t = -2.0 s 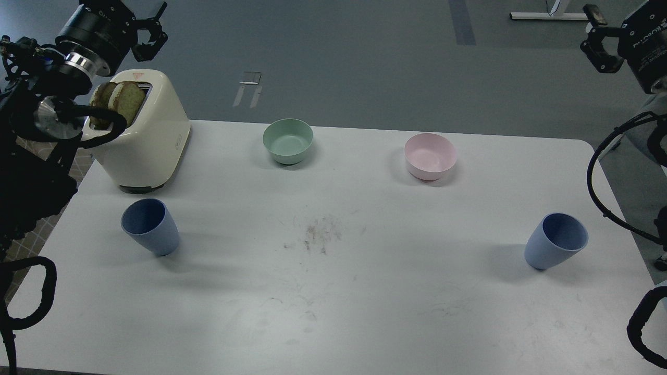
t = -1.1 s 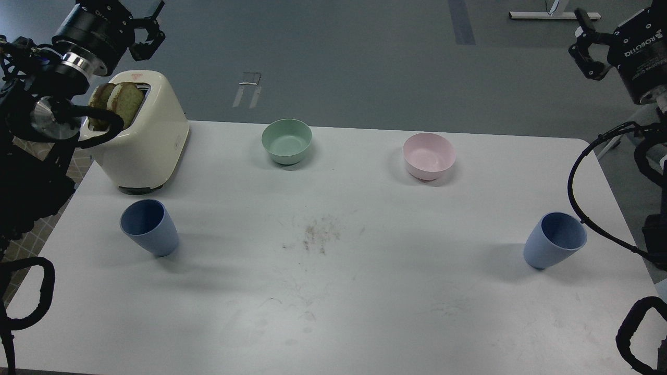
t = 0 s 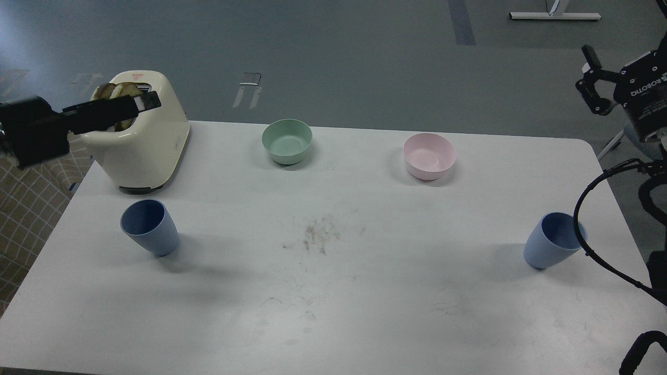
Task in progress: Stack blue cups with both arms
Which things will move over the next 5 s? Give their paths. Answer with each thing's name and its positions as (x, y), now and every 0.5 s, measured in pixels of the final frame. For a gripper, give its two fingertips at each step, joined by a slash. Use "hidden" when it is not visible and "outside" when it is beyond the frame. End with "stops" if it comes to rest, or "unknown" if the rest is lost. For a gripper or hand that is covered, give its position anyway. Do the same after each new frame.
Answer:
blue cup: (151, 227) (151, 227) (151, 227) (161, 220) (221, 203) (342, 213) (345, 224) stops
robot's left gripper: (158, 107)/(134, 111) (136, 198)/(106, 185) (139, 213)/(120, 206) (137, 216)/(137, 216) (220, 169)/(220, 169) (341, 193)/(341, 193) (340, 204)/(340, 204) (353, 208)/(336, 181) (297, 10)/(289, 42) outside outside/(91, 31)
robot's right gripper: outside/(594, 41) outside/(611, 39) outside/(616, 37) outside/(615, 51) outside/(620, 54) outside/(626, 70) outside/(627, 73) outside/(627, 75) outside (646, 71)/(653, 108) (573, 160)/(612, 173)

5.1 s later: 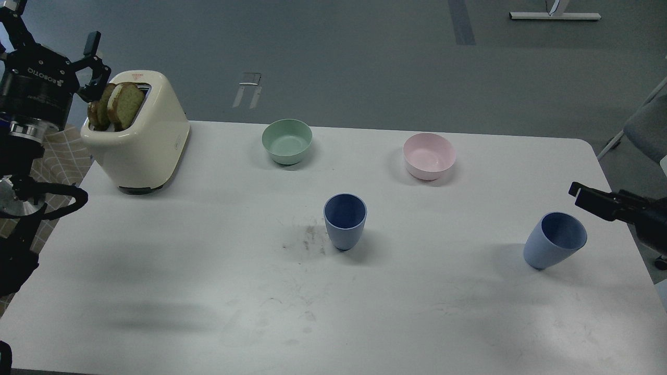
blue cup: (554, 241) (554, 241) (554, 241) (549, 230) (501, 145) (429, 116) (340, 163) (345, 171) (346, 188) (345, 199) (342, 204)
robot's left gripper: outside/(92, 31) outside/(93, 24) outside/(91, 23) outside/(95, 25) outside/(93, 20) outside/(90, 15) outside/(79, 9) outside/(76, 4) outside/(77, 6) stops
robot's right gripper: (571, 184)/(613, 193) (575, 214)/(610, 218) (568, 222)/(595, 226) (575, 228)/(575, 228) (571, 188)/(571, 188) (444, 103)/(444, 103) (351, 145)/(351, 145) (360, 149)/(360, 149) (358, 169)/(358, 169) (358, 176)/(363, 173) (353, 181)/(366, 174)

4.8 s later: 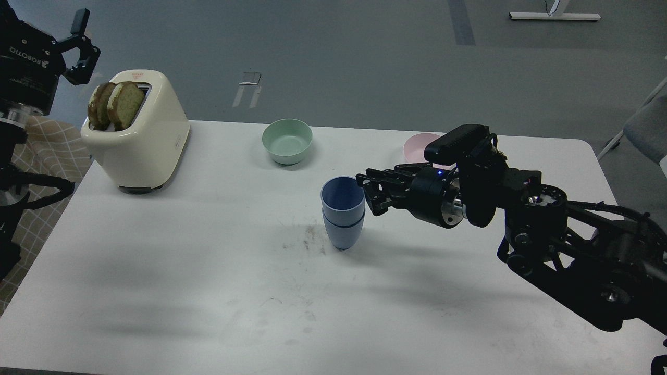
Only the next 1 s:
robot's right gripper: (354, 180)/(366, 174) (344, 176)/(381, 157) outside/(456, 2)

